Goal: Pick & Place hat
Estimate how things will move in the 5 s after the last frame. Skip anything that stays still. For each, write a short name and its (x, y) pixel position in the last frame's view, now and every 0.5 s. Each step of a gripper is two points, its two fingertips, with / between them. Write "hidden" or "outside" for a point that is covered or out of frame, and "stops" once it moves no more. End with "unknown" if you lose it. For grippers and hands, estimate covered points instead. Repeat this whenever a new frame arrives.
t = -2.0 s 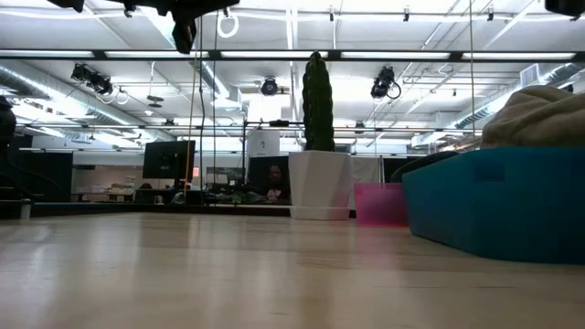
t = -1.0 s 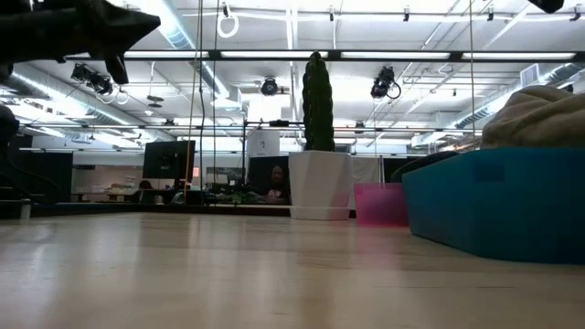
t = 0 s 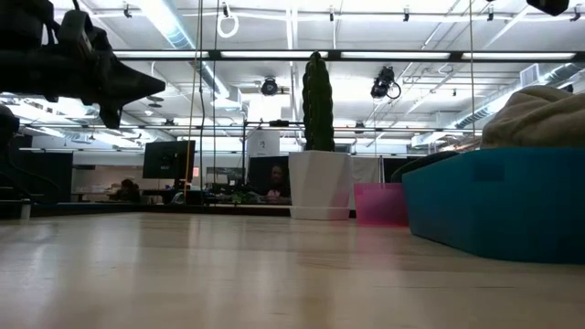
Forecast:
robot's left gripper: (165, 89)/(165, 89) (163, 95)/(163, 95) (147, 96)/(147, 96) (151, 91)/(151, 91) (151, 87)/(151, 87) stops
robot's right gripper: outside/(487, 0) (491, 4)/(491, 9) (493, 27)/(493, 31) (492, 23)/(493, 28) (493, 21)/(493, 21) outside outside (478, 13)/(478, 13) (478, 18)/(478, 18) (464, 74)/(464, 74) (464, 88)/(464, 88)

